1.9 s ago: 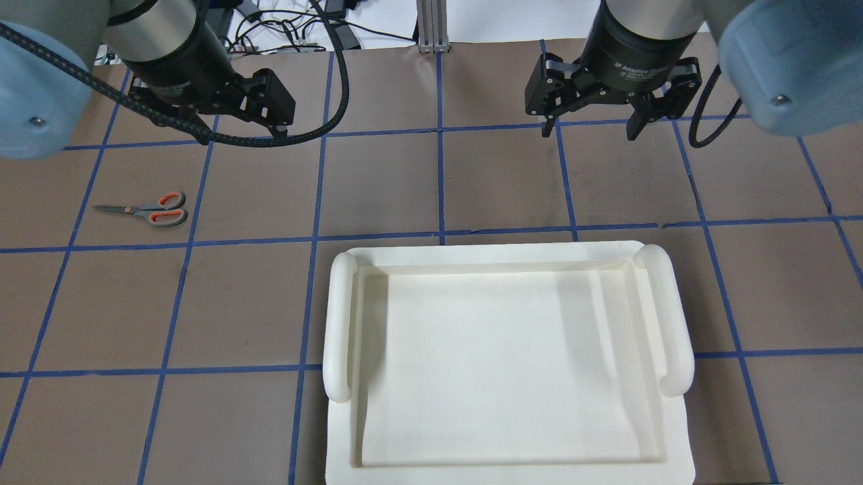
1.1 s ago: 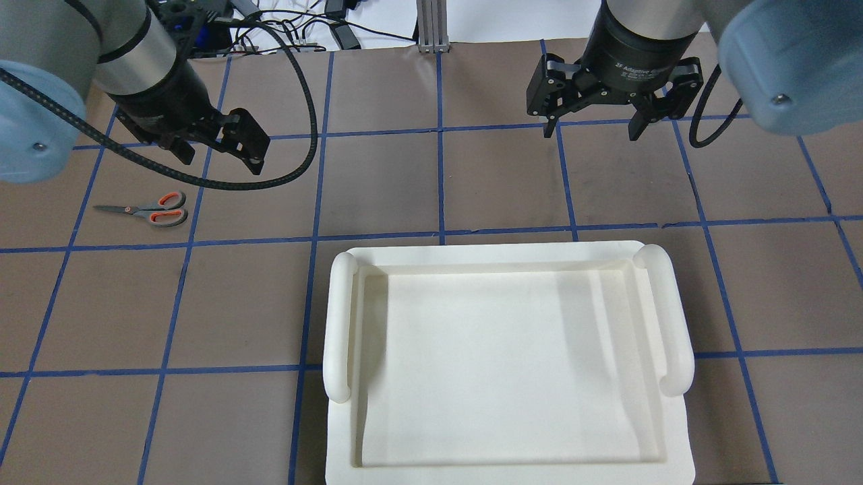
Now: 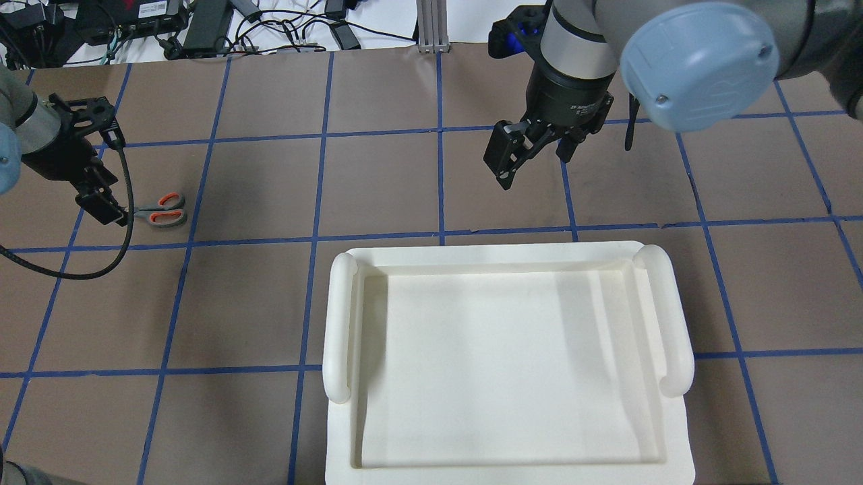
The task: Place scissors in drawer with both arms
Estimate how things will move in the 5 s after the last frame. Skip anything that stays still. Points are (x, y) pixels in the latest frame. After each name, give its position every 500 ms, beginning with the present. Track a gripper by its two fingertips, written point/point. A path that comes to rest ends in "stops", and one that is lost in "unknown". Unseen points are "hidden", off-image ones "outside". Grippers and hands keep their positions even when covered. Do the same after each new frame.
orange-handled scissors: (146, 210) (146, 210) (146, 210) (146, 210) (146, 210) (146, 212) (142, 211) (137, 203) (137, 190) (139, 182) (142, 177)
robot's left gripper: (113, 184)/(130, 220) (117, 188)/(114, 229) (128, 190)/(115, 229) (147, 191)/(132, 228) (154, 198)/(139, 231) (152, 207)/(143, 226) (148, 210)/(144, 219) (145, 207)/(142, 212) (144, 195)/(141, 200) (147, 187)/(144, 193) (150, 184)/(147, 190)
robot's right gripper: (507, 181)/(563, 158) (498, 208)/(524, 168) (499, 226)/(506, 186) (486, 245)/(482, 209) (481, 257)/(476, 222) (481, 267)/(475, 236) (483, 271)/(477, 240) (484, 274)/(477, 245) (484, 276)/(477, 247) (483, 272)/(476, 246) (483, 261)/(475, 237)

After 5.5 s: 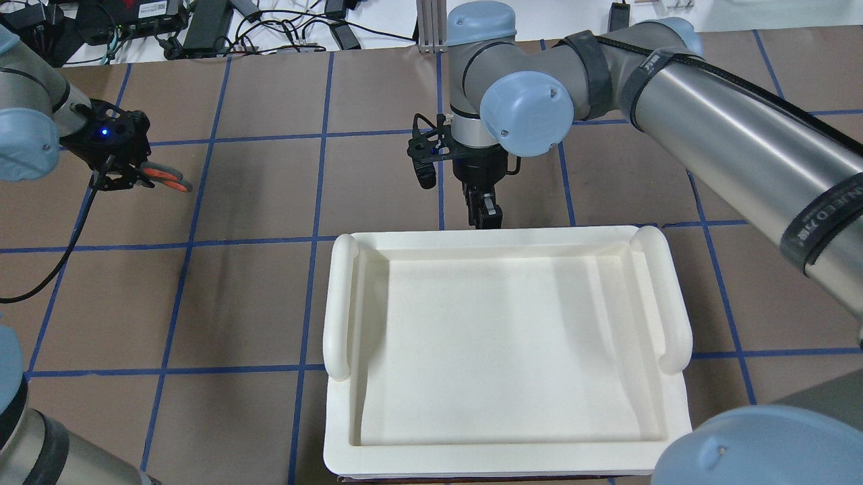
orange-handled scissors: (146, 172) (148, 171) (145, 172) (140, 161) (139, 159) (139, 159) (139, 159) (139, 159) (152, 153) (200, 143) (280, 145)
wooden drawer with white handle: hidden (481, 309) (479, 297) (479, 287) (477, 274) (476, 264) (475, 255) (475, 247) stops
robot's left gripper: (154, 179)/(151, 185) (156, 176)/(153, 182) (152, 178)/(150, 184) (147, 167)/(144, 173) (146, 164)/(143, 170) (146, 164)/(143, 170) (146, 165)/(143, 171) (146, 166)/(143, 171) (157, 161)/(155, 167) (197, 152)/(195, 158) (276, 149)/(276, 155)
robot's right gripper: (484, 247)/(476, 224) (479, 232)/(471, 209) (474, 219)/(467, 196) (474, 210)/(467, 187) (473, 198)/(466, 175) (471, 190)/(464, 167) (471, 176)/(465, 153) (473, 163)/(466, 141) (482, 140)/(475, 114) (506, 112)/(500, 67) (553, 131)/(562, 71)

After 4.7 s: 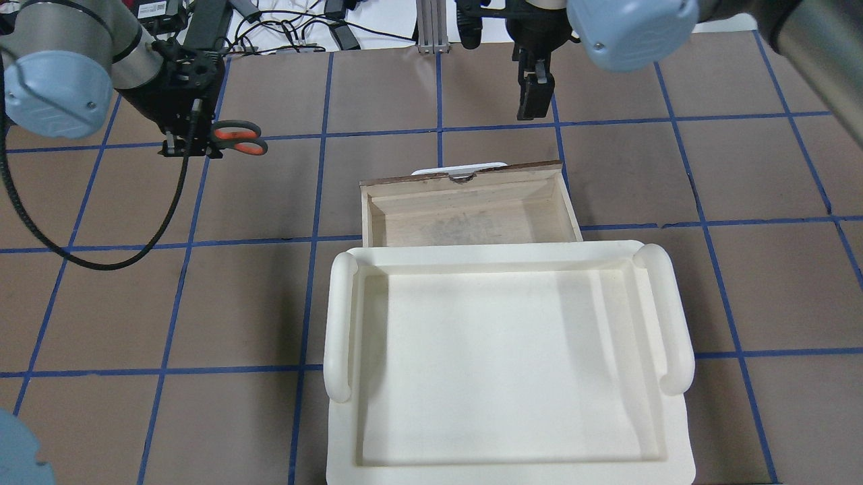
orange-handled scissors: (218, 140) (309, 148) (369, 164) (411, 185) (452, 205) (453, 225) stops
robot's left gripper: (220, 149)/(219, 156) (306, 152)/(307, 159) (378, 180)/(380, 187) (422, 207)/(425, 213) (444, 217)/(448, 223) (448, 218)/(468, 250) (446, 205)/(468, 243) (390, 167)/(415, 204) (274, 126)/(309, 157) (199, 120)/(260, 134) (183, 151)/(254, 149)
robot's right gripper: (524, 115)/(520, 62) (557, 134)/(574, 73) (548, 126)/(594, 78) (578, 124)/(642, 93) (590, 119)/(664, 109) (590, 117)/(668, 118) (589, 118)/(667, 120) (587, 117)/(665, 119) (575, 119)/(652, 121) stops

